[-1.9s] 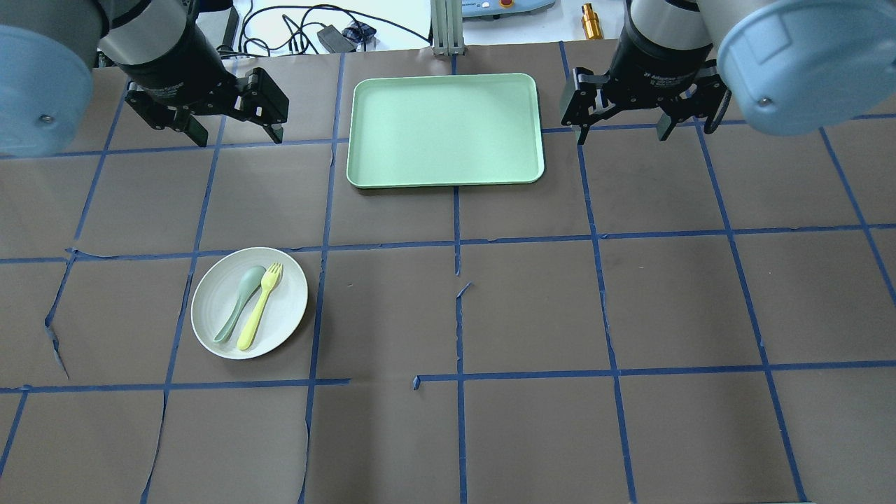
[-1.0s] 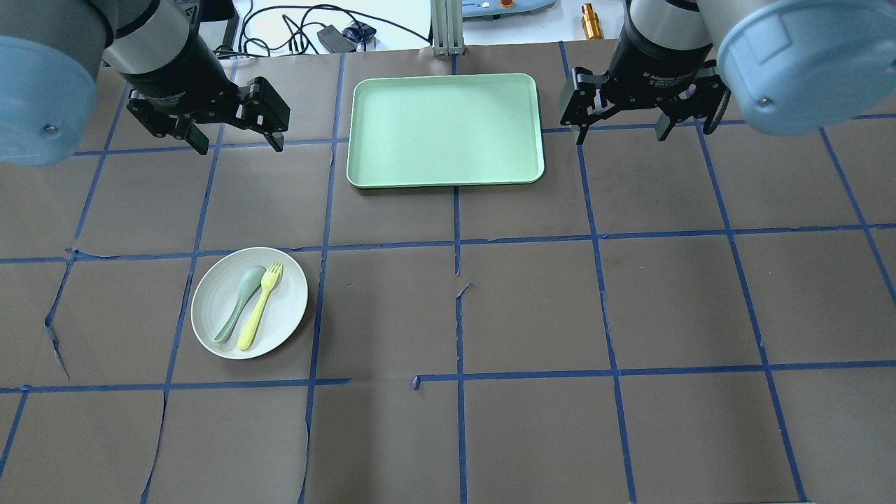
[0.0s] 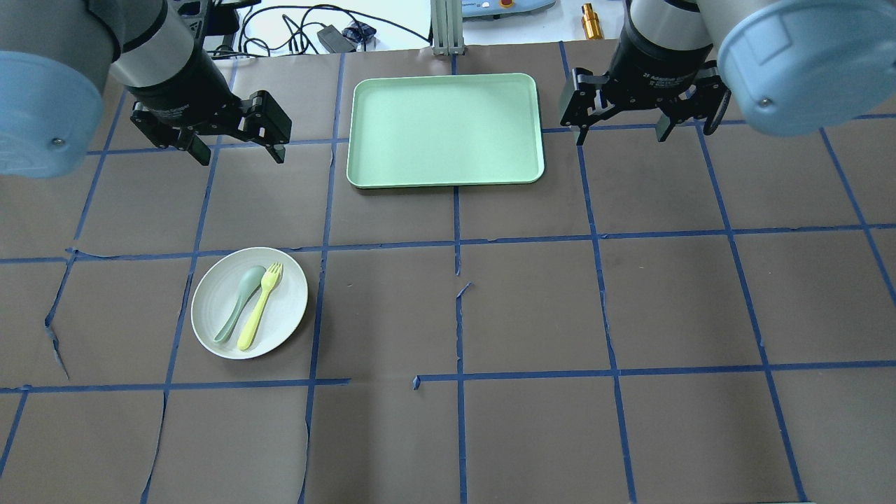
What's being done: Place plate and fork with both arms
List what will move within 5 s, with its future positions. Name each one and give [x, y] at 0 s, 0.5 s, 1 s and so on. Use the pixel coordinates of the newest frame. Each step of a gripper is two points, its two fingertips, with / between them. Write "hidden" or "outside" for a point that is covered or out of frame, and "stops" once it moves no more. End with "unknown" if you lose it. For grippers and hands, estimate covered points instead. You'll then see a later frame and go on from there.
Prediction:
white round plate: [249, 302] [249, 302] [249, 302] [249, 302] [249, 302] [252, 293] [272, 257] [307, 182] [372, 132] [421, 111] [434, 112]
yellow plastic fork: [260, 307] [260, 307] [260, 307] [260, 307] [260, 306] [263, 295] [282, 258] [316, 185] [378, 138] [426, 118] [438, 118]
pale green spoon: [241, 301] [241, 301] [241, 301] [241, 301] [240, 301] [243, 293] [262, 258] [297, 188] [361, 139] [410, 118] [423, 118]
robot's left gripper: [212, 160]/[280, 157] [204, 166]/[271, 164] [158, 222]/[217, 222] [165, 281]/[210, 278] [182, 294]/[215, 291] [202, 294]/[207, 293] [217, 263]/[219, 263] [255, 191]/[257, 190] [323, 132]/[325, 131] [377, 111]/[379, 111] [391, 118]/[400, 115]

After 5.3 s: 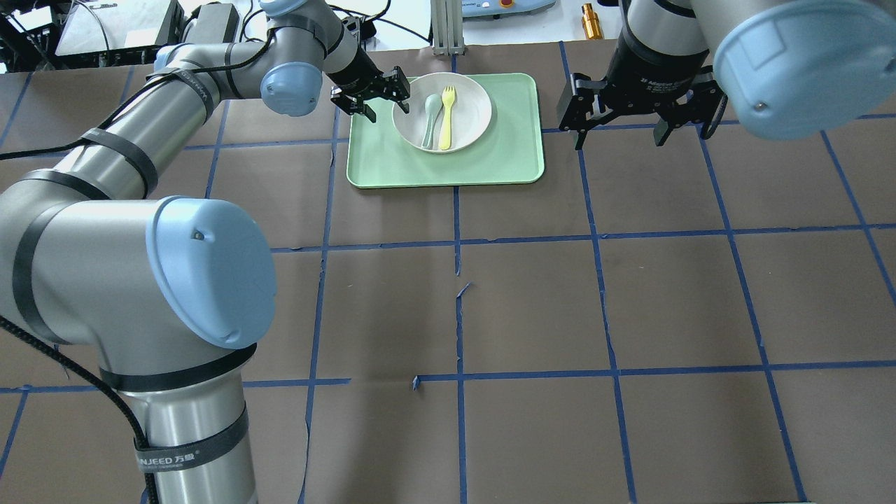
robot's left gripper: [375, 117]/[403, 109] [326, 110]/[374, 100] [282, 138]/[341, 126] [246, 152]/[314, 141] [246, 152]/[313, 142] [247, 155]/[314, 145] stops
robot's right gripper: [581, 143]/[655, 140] [581, 144]/[655, 141] [582, 144]/[655, 141] [582, 144]/[655, 142] [575, 139]/[647, 135] [523, 115]/[582, 112] [453, 102]/[501, 108] [436, 123]/[476, 128] [438, 130]/[468, 134] [439, 135]/[466, 139] [441, 138]/[465, 141]

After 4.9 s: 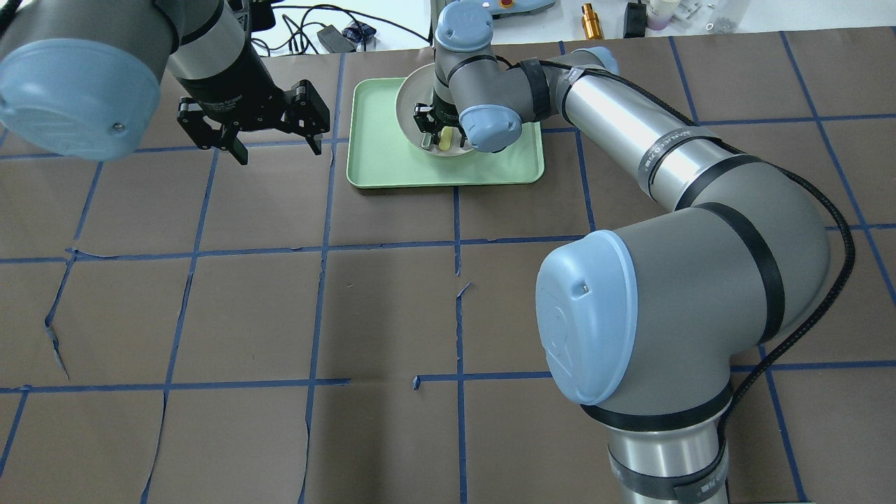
yellow plastic fork: [448, 119] [448, 119] [448, 119] [449, 118] [450, 113] [472, 100] [504, 100] [511, 112] stops
robot's right gripper: [441, 138]/[465, 141] [440, 136]/[465, 139] [440, 130]/[464, 132] [441, 130]/[465, 132] [449, 130]/[461, 131] [460, 114]/[473, 114] [509, 110]/[521, 109] [512, 127]/[528, 126] [511, 102]/[557, 96] [559, 102]/[620, 92] [593, 178]/[664, 169]

